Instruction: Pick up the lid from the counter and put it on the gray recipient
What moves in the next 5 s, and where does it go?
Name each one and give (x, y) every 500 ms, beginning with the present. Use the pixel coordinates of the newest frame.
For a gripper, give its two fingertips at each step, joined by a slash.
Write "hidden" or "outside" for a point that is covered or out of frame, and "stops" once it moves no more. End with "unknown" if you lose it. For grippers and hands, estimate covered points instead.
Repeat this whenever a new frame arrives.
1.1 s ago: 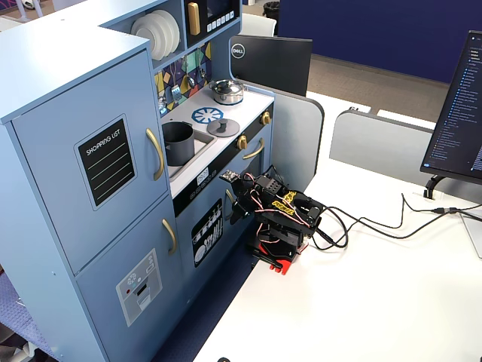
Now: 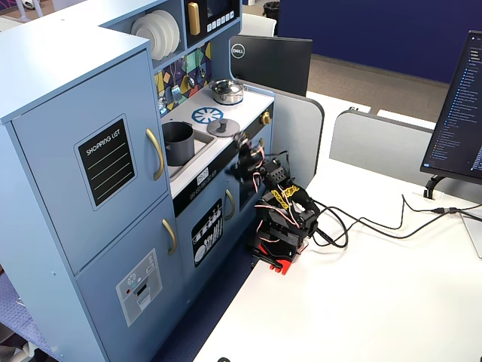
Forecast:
gray round lid: (223, 127) (223, 127) (223, 127) (223, 127) (223, 129) (224, 126) (214, 109) (189, 110) (177, 124) (175, 129) (176, 130)
black robot gripper: (225, 172)/(227, 169) (221, 140)/(233, 136) (216, 129)/(233, 125) (215, 128)/(230, 124) (212, 127)/(226, 124) (217, 123)/(224, 121) (208, 106)/(213, 104) (182, 108)/(187, 104) (169, 124)/(173, 119) (165, 129)/(169, 124) (165, 131)/(169, 125)

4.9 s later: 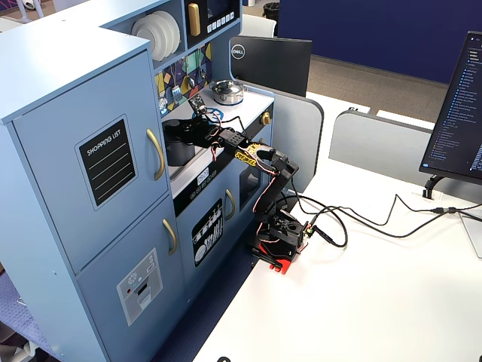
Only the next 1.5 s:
black robot gripper: (165, 130)/(169, 125) (164, 135)/(172, 127) (223, 164)/(226, 158) (233, 206)/(232, 202)

